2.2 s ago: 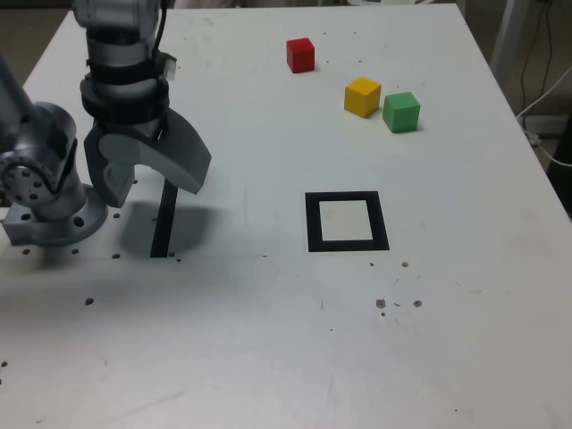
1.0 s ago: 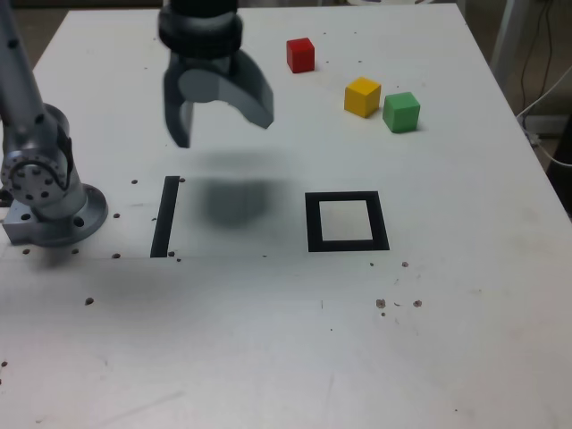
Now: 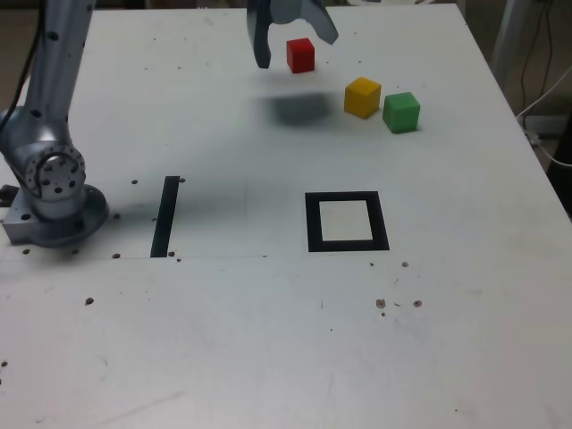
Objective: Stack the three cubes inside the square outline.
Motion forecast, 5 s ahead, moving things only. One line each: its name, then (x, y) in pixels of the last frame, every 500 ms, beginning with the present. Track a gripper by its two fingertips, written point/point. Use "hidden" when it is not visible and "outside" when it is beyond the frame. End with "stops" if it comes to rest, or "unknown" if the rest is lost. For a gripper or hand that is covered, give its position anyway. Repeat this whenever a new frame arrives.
red cube: (300, 55) (300, 55) (300, 55) (300, 55) (299, 56) (294, 54) (294, 65) (299, 100) (307, 135) (322, 174) (337, 201)
gripper: (327, 64)/(266, 61) (330, 62)/(274, 58) (336, 60)/(284, 57) (308, 70)/(285, 68) (299, 70)/(285, 69) (299, 71)/(284, 70) (298, 69)/(281, 66) (301, 107)/(281, 103) (314, 155)/(293, 152) (330, 193)/(308, 190) (345, 221)/(324, 217)

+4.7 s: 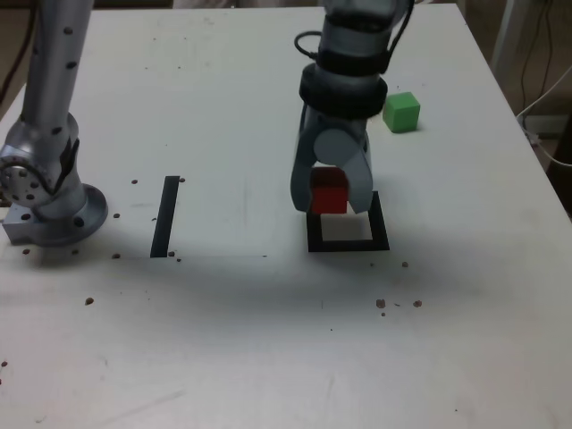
red cube: (329, 190) (340, 206) (342, 211) stops
yellow cube: hidden hidden hidden (363, 97) (363, 97) (363, 97) (363, 97) (363, 98) (361, 100) (351, 79) (344, 102)
gripper: (336, 210)/(315, 206) (348, 226)/(327, 222) (395, 236)/(321, 221) (384, 191)/(310, 182) (368, 96)/(304, 98) (393, 81)/(339, 87) (389, 102)/(344, 107) (358, 112)/(347, 114) (359, 112)/(347, 113) (351, 88)/(337, 89) (347, 119)/(328, 118)

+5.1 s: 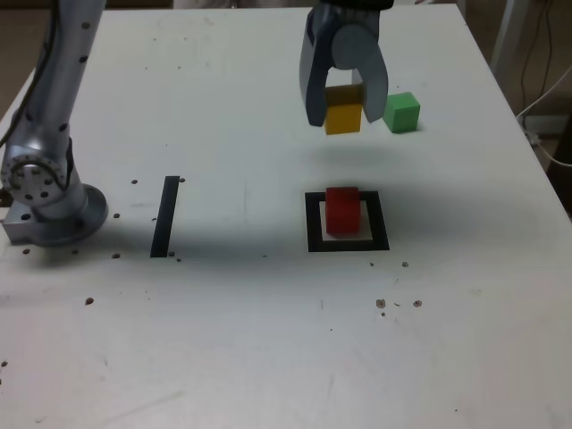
yellow cube: (342, 109) (341, 152) (342, 177) (344, 181) (344, 185) (343, 189) stops
gripper: (345, 127)/(326, 125) (341, 174)/(321, 170) (344, 193)/(325, 189) (345, 197)/(326, 193) (348, 200)/(329, 197) (398, 210)/(320, 197) (381, 154)/(305, 148) (407, 87)/(337, 91) (430, 89)/(368, 94) (415, 118)/(380, 119) (394, 123)/(377, 123)

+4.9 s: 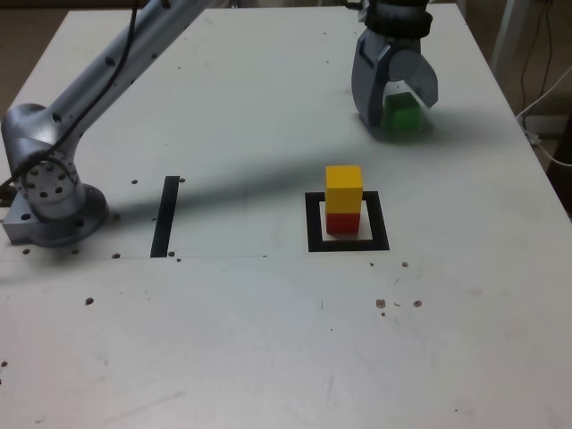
green cube: (401, 113) (394, 116) (368, 101) (342, 99) (340, 119) (341, 134) (341, 147) (341, 160) stops
gripper: (394, 122)/(377, 123) (394, 126)/(378, 126) (377, 111)/(359, 111) (347, 106)/(324, 104) (348, 133)/(324, 130) (348, 155)/(324, 151) (349, 169)/(325, 164) (391, 179)/(321, 164) (401, 182)/(320, 166) (370, 144)/(284, 132) (267, 134)/(183, 126)

